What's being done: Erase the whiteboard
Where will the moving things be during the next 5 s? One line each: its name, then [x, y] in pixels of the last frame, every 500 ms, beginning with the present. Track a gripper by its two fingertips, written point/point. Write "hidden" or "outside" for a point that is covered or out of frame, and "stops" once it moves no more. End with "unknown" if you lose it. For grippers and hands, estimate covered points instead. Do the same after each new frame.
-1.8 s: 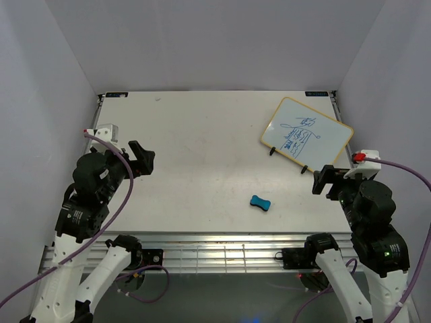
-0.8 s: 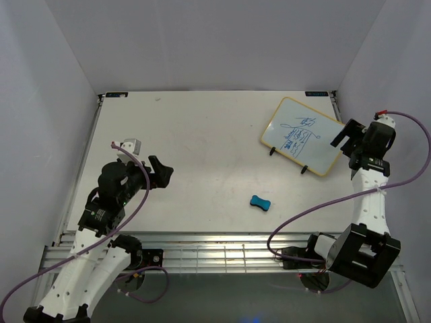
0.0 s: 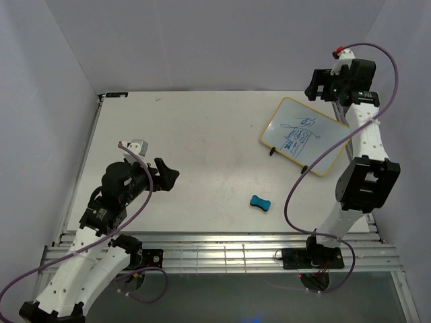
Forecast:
yellow-framed whiteboard: [306, 137] [306, 137] [305, 137] [305, 137] [302, 138] [302, 136] [304, 119] [292, 122] [286, 167] [291, 175] [295, 178]
robot's left gripper: [158, 169]/[178, 172] [161, 172]/[181, 173] [161, 172]/[181, 173] [161, 172]/[181, 173] [161, 171]/[181, 173] [161, 171]/[181, 173] [161, 171]/[181, 173] [160, 171]/[180, 172] [183, 176]/[203, 177] [204, 184]/[224, 186] [247, 193]/[260, 211]
robot's right gripper: [307, 92]/[328, 91] [289, 113]/[304, 108] [291, 114]/[298, 111] [294, 111]/[299, 109] [292, 113]/[293, 112] [292, 113]/[292, 112] [300, 97]/[300, 97] [292, 96]/[292, 96] [280, 145]/[280, 145] [287, 150]/[288, 150] [291, 153]/[292, 153]

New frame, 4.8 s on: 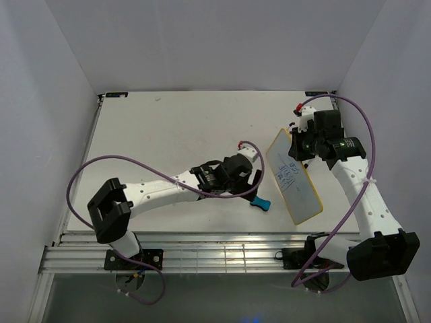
robot's left gripper: [234, 182]/[254, 191] [253, 198]/[254, 220] [263, 189]/[259, 209] [261, 200]/[258, 211] [263, 198]/[258, 215] [264, 198]/[260, 218] [265, 198]/[261, 213] [265, 196]/[263, 209] stops
robot's right gripper: [290, 153]/[291, 153] [290, 155]/[291, 155] [285, 156]/[286, 156] [286, 156]/[287, 156] [285, 156]/[286, 156] [284, 157]/[284, 156] stops

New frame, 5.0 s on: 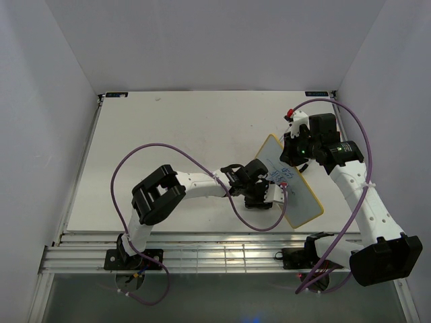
yellow-framed whiteboard: [288, 181] [289, 182] [284, 182] [256, 176] [240, 177] [238, 179] [236, 181] [238, 180] [238, 184] [238, 188] [239, 189]
blue bone-shaped eraser: hidden hidden hidden [211, 152] [213, 155] [220, 158] [227, 161] [241, 171] [229, 167] [218, 164] [228, 172]
robot's left gripper: [264, 198]/[262, 208] [264, 201]/[263, 206] [245, 181]/[247, 186] [211, 151]/[216, 153] [210, 151]/[215, 152] [221, 156]/[226, 157] [226, 161]/[231, 163] [240, 172]/[244, 174] [224, 164]/[228, 166] [215, 160]/[219, 162] [232, 176]/[236, 179]
robot's right gripper: [281, 158]/[282, 157] [281, 158]/[282, 158] [279, 159]/[279, 159] [250, 151]/[250, 150] [234, 150]/[235, 150] [233, 154]/[234, 154] [233, 153]/[234, 154] [235, 152]/[236, 152] [237, 154]/[237, 154] [237, 159]/[238, 159] [237, 161]/[238, 161]

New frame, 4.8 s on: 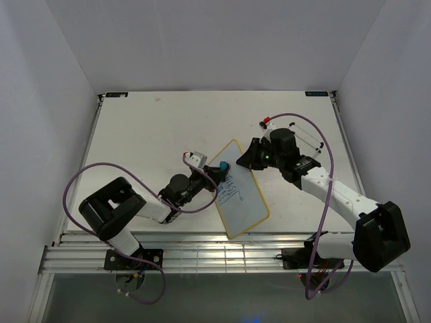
yellow-framed whiteboard: [238, 189] [239, 188] [241, 185] [241, 190] [243, 191] [245, 192] [249, 193] [252, 190] [250, 189] stops
blue bone-shaped eraser: [224, 169] [236, 176] [235, 172] [248, 183] [234, 184] [224, 170] [239, 185] [249, 194] [235, 182] [251, 196] [242, 191]
robot's left gripper: [222, 169]/[226, 171] [237, 179]/[241, 183] [231, 171]/[235, 174] [250, 182]/[253, 187] [227, 180]/[231, 183] [221, 167]/[225, 169] [240, 186]/[243, 189] [247, 192]/[250, 196] [231, 180]/[235, 182] [252, 199]/[255, 204] [245, 199]/[248, 203]
robot's right gripper: [237, 161]/[237, 161] [238, 161]/[239, 161] [240, 158]/[241, 158] [242, 163]/[242, 163] [243, 161]/[243, 161] [246, 164]/[246, 164] [250, 163]/[251, 163] stops

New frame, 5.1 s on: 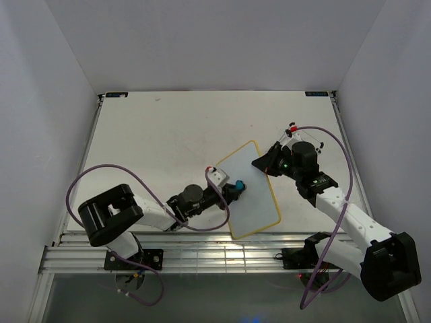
yellow-framed whiteboard: [248, 190] [248, 193] [251, 196] [252, 195] [251, 187] [252, 196] [256, 194] [254, 191] [252, 198] [253, 200] [256, 196]
blue bone-shaped eraser: [238, 188] [224, 172] [232, 190] [240, 209] [222, 184] [219, 179] [238, 200] [238, 202] [221, 174] [225, 182] [231, 191]
robot's left gripper: [237, 187]/[240, 191] [222, 172]/[226, 173] [230, 190]/[234, 192] [240, 211]/[243, 215] [217, 180]/[221, 182] [216, 178]/[220, 180] [236, 198]/[239, 200] [238, 206]/[242, 208] [217, 173]/[221, 174] [223, 184]/[227, 185] [229, 193]/[234, 193]
robot's right gripper: [253, 162]/[253, 162] [254, 166]/[254, 166] [255, 167]/[255, 167] [255, 165]/[255, 166] [258, 160]/[258, 160] [257, 169]/[258, 170] [258, 165]/[259, 165] [259, 163]/[259, 163] [257, 169]/[258, 169] [260, 170]/[260, 170] [262, 167]/[263, 167]

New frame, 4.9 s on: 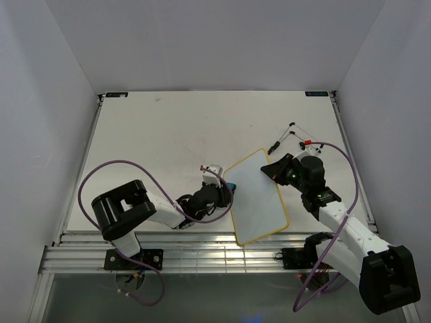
yellow-framed whiteboard: [256, 196] [257, 196] [254, 195] [253, 195] [254, 195] [255, 195] [258, 194] [255, 191] [258, 185] [260, 189] [262, 190]
blue bone-shaped eraser: [230, 190] [236, 201] [230, 207] [221, 174] [224, 177] [228, 179] hidden [233, 194] [247, 190] [268, 206] [267, 203]
robot's left gripper: [228, 192]/[233, 193] [235, 204]/[239, 205] [226, 206]/[231, 207] [218, 174]/[223, 174] [222, 178]/[227, 178] [225, 182]/[230, 182] [229, 188]/[234, 188] [225, 187]/[230, 188] [245, 185]/[248, 189] [268, 208]/[271, 213] [256, 191]/[259, 196]
robot's right gripper: [262, 167]/[262, 168] [263, 166]/[264, 167] [262, 166]/[262, 166] [261, 166]/[261, 166] [263, 167]/[263, 167] [263, 167]/[264, 167] [264, 166]/[265, 166] [262, 162]/[263, 162] [261, 156]/[262, 156] [262, 159]/[263, 159] [260, 160]/[261, 160]

